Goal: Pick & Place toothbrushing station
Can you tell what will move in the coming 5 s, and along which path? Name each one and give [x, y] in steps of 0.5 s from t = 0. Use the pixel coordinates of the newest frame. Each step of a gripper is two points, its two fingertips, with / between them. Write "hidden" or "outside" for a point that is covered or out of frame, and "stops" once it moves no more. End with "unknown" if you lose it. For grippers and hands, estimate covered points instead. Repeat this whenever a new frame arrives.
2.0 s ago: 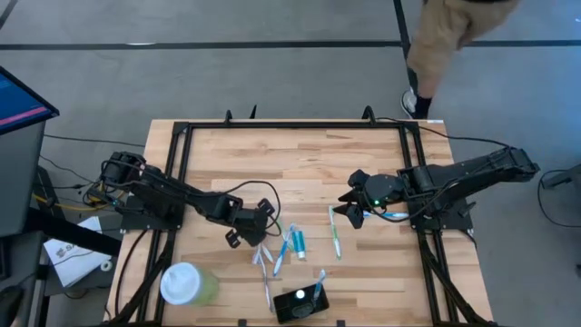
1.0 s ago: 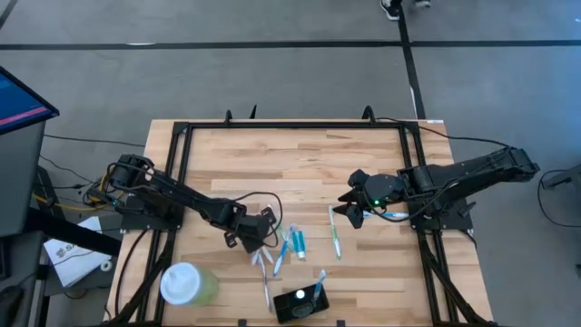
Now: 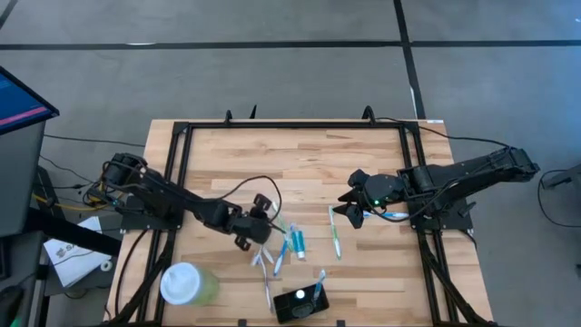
robot's left gripper: [269, 219]/[267, 224] [262, 231]/[258, 232] [284, 223]/[281, 227] [262, 235]/[256, 236] [267, 225]/[262, 225] [271, 229]/[266, 228] [266, 227]/[260, 227] [269, 228]/[264, 228] stops

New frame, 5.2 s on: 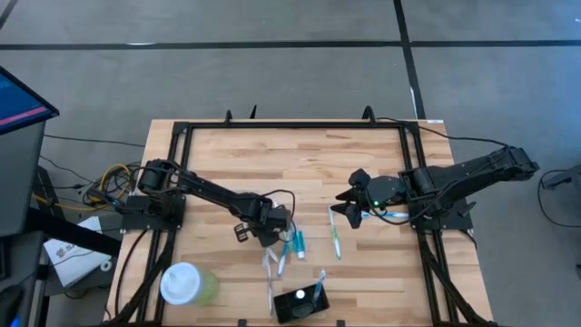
purple and white toothbrush: [271, 242] [268, 223] [275, 207] [288, 193] [301, 178] [309, 173] [315, 174] [318, 175] stops
robot's left gripper: [268, 230]/[264, 232] [264, 228]/[263, 228] [283, 206]/[283, 206] [299, 188]/[299, 189] [301, 195]/[301, 196] [315, 197]/[315, 197] [316, 194]/[316, 195] [318, 192]/[318, 192] stops
robot's right gripper: [331, 207]/[336, 198] [331, 207]/[336, 198] [321, 196]/[325, 186] [318, 174]/[320, 164] [320, 162]/[319, 155] [319, 164]/[318, 157] [318, 166]/[317, 159] stops

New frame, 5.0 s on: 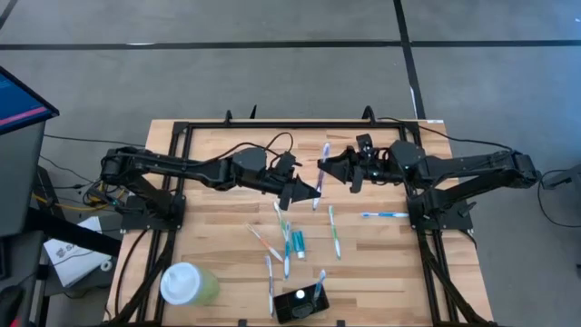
purple and white toothbrush: [321, 176] [321, 178] [328, 193] [331, 219] [327, 259] [322, 298] [324, 303] [321, 305] [320, 304] stops
robot's left gripper: [320, 195]/[320, 195] [318, 198]/[319, 201] [311, 224]/[310, 232] [301, 263]/[299, 270] [292, 268]/[292, 268] stops
robot's right gripper: [317, 165]/[317, 162] [318, 165]/[318, 164] [321, 170]/[321, 170] [344, 215]/[344, 214] [338, 290]/[338, 289] [321, 301]/[321, 299] [323, 296]/[323, 294] [318, 302]/[319, 300] [315, 297]/[315, 296] [316, 292]/[317, 291] [314, 294]/[315, 291]

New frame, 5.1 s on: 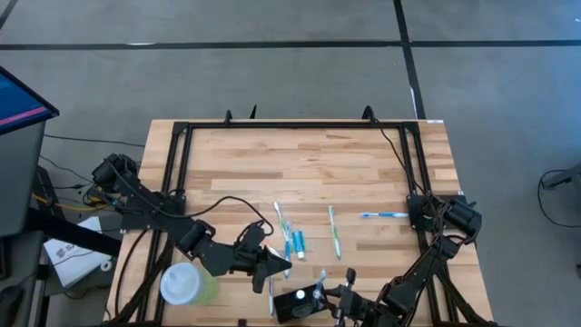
purple and white toothbrush: [271, 286] [271, 286] [271, 286] [271, 286] [271, 286] [271, 286] [271, 286] [271, 286] [271, 286] [266, 275] [263, 266]
robot's left gripper: [292, 265]/[292, 265] [292, 265]/[292, 265] [292, 265]/[292, 265] [292, 265]/[292, 265] [284, 262]/[284, 262] [278, 262]/[278, 262] [261, 269]/[261, 269] [266, 281]/[266, 281] [271, 274]/[271, 274] [269, 259]/[269, 259] [265, 242]/[265, 242]
robot's right gripper: [314, 295]/[315, 290] [313, 302]/[317, 289] [315, 321]/[318, 303] [330, 310]/[333, 293] [347, 289]/[351, 274] [343, 260]/[348, 247] [334, 229]/[341, 218] [329, 215]/[336, 204] stops

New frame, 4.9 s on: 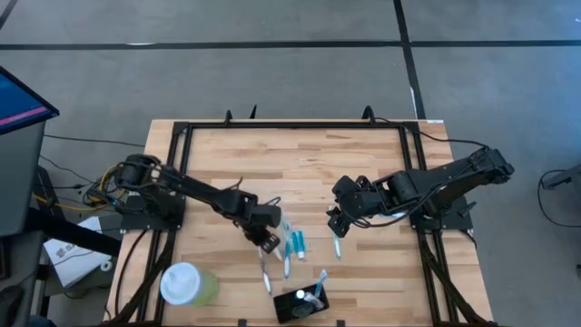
purple and white toothbrush: [263, 266] [263, 266] [263, 266] [263, 266] [263, 266] [263, 266] [264, 265] [267, 256] [270, 238] stops
orange and white toothbrush: [269, 239] [269, 239] [269, 239] [269, 239] [269, 239] [269, 239] [269, 239] [270, 238] [274, 233] stops
robot's left gripper: [263, 245]/[263, 245] [267, 238]/[267, 238] [266, 238]/[266, 238] [260, 240]/[260, 240] [261, 242]/[261, 242] [267, 242]/[267, 242] [260, 246]/[260, 246] [263, 236]/[263, 236] [268, 220]/[268, 220] [285, 218]/[285, 218] [273, 216]/[273, 216]
robot's right gripper: [328, 212]/[336, 201] [328, 212]/[336, 201] [328, 212]/[335, 201] [329, 212]/[337, 201] [331, 223]/[336, 212] [330, 233]/[331, 226] [328, 223]/[328, 223] stops

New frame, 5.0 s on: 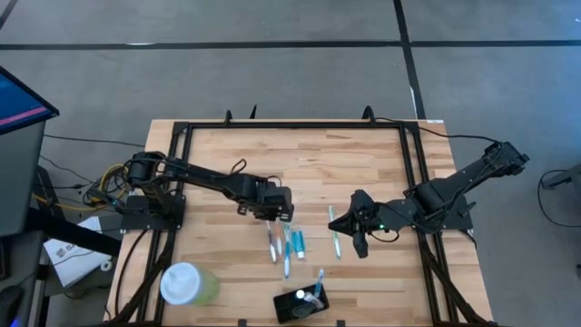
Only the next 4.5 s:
purple and white toothbrush: [271, 238] [271, 238] [271, 238] [271, 238] [269, 238] [264, 237] [260, 237] stops
blue and white toothbrush: [287, 251] [287, 251] [287, 251] [287, 252] [285, 253] [279, 253] [273, 253] stops
green and white toothbrush: [286, 227] [286, 227] [286, 227] [286, 227] [286, 227] [284, 226] [282, 225] [281, 221] [284, 211] [286, 202]
robot's left gripper: [273, 216]/[273, 216] [281, 212]/[281, 212] [281, 218]/[288, 220] [279, 219]/[286, 220] [280, 215]/[286, 216] [279, 217]/[286, 218] [280, 215]/[282, 215] [285, 215]/[285, 216] [292, 213]/[292, 213] [294, 189]/[294, 189]

